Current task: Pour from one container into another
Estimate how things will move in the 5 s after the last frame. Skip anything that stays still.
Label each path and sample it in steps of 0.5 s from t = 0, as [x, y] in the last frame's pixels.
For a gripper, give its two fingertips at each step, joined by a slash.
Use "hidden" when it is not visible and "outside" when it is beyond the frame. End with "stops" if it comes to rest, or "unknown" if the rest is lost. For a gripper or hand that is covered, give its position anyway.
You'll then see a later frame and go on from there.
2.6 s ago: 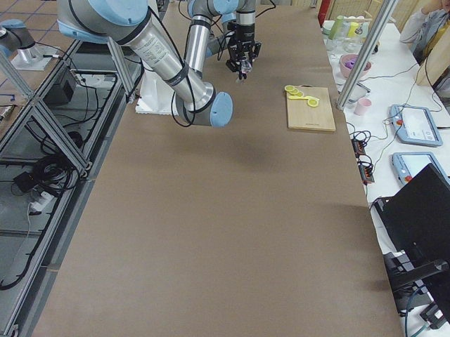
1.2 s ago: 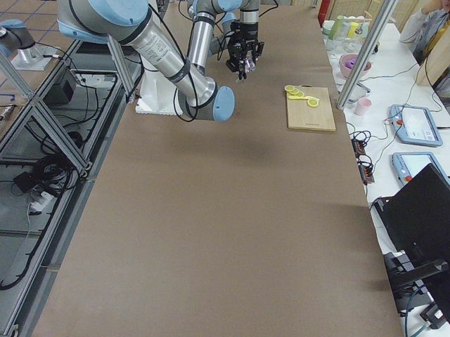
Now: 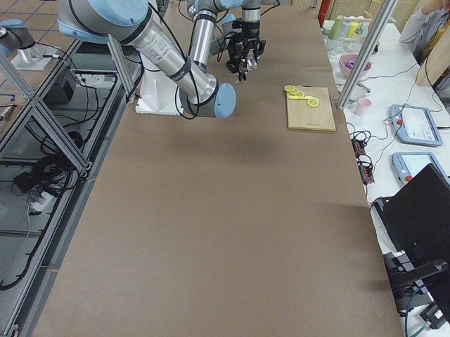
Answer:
small clear glass cup: [252, 64] [252, 63] [251, 60] [250, 57] [251, 57] [254, 60] [257, 63] [263, 69] [269, 76] [276, 83] hidden
robot's left gripper: [246, 79]/[242, 80] [246, 80]/[242, 81] [245, 79]/[241, 80] [245, 79]/[242, 80] [245, 80]/[241, 80] [246, 80]/[242, 80] [250, 79]/[247, 79] [259, 75]/[256, 76] [271, 66]/[268, 67] [276, 57]/[274, 58] [269, 51]/[267, 53]
robot's right gripper: [246, 68]/[255, 66] [246, 68]/[255, 66] [245, 66]/[254, 64] [242, 62]/[252, 61] [244, 60]/[254, 58] [247, 62]/[257, 60] [251, 67]/[261, 65] [257, 73]/[268, 72] [259, 79]/[271, 78] [269, 83]/[281, 83] [275, 91]/[287, 92]

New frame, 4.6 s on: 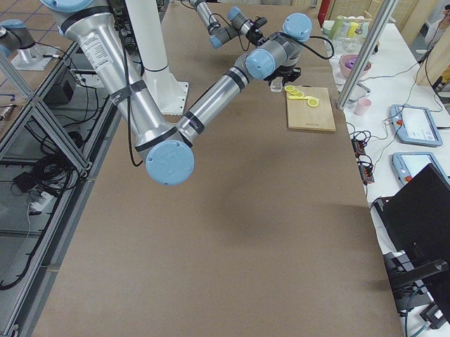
robot's left gripper: [276, 56]/[274, 57] [267, 50]/[265, 52] [253, 49]/[252, 51] [251, 48]/[250, 50] [251, 47]/[250, 49] [249, 48]/[248, 50] [249, 49]/[249, 51] [248, 49]/[247, 51] [246, 51]/[245, 53] stops
robot's right gripper: [270, 84]/[282, 84] [276, 93]/[288, 94] [281, 108]/[293, 109] [275, 126]/[287, 126] [267, 144]/[279, 145] [266, 155]/[278, 155] [266, 161]/[278, 161] [268, 163]/[279, 164] [270, 165]/[282, 167] [273, 154]/[285, 157] [269, 144]/[281, 147]

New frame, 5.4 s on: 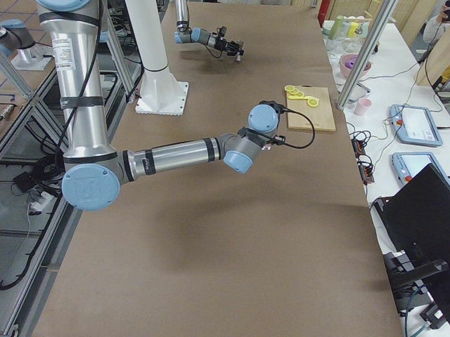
small clear glass cup: [266, 143] hidden hidden hidden hidden hidden hidden hidden hidden [259, 166] [259, 166]
robot's left gripper: [244, 53]/[244, 55] [244, 52]/[243, 55] [244, 51]/[243, 55] [243, 49]/[240, 56] [238, 44]/[235, 51] [233, 41]/[230, 48] [232, 32]/[227, 39] [242, 26]/[235, 33] [257, 24]/[251, 33] [264, 17]/[257, 27] [262, 11]/[255, 22]
robot's right gripper: [260, 139]/[272, 142] [257, 138]/[268, 141] [257, 145]/[268, 149] [257, 152]/[267, 157] [259, 156]/[269, 161] [260, 158]/[269, 163] stops

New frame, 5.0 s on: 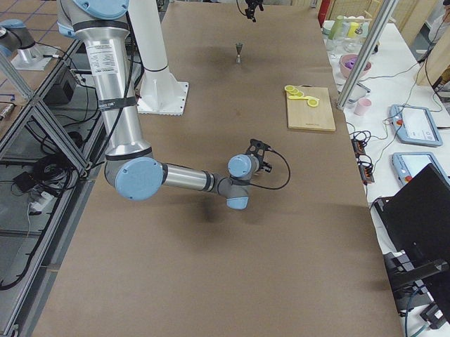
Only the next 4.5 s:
robot's left gripper: [262, 12]/[255, 22] [257, 8]/[250, 17] [258, 2]/[250, 10] [256, 2]/[249, 10] [254, 3]/[247, 8] outside/[248, 1] outside outside stops
robot's right gripper: [259, 161]/[268, 165] [259, 160]/[268, 164] [259, 160]/[268, 164] [256, 159]/[270, 165] [255, 153]/[272, 160] [264, 145]/[282, 154] [275, 176]/[296, 187] [275, 224]/[287, 249] [282, 232]/[281, 259] [278, 244]/[275, 271]

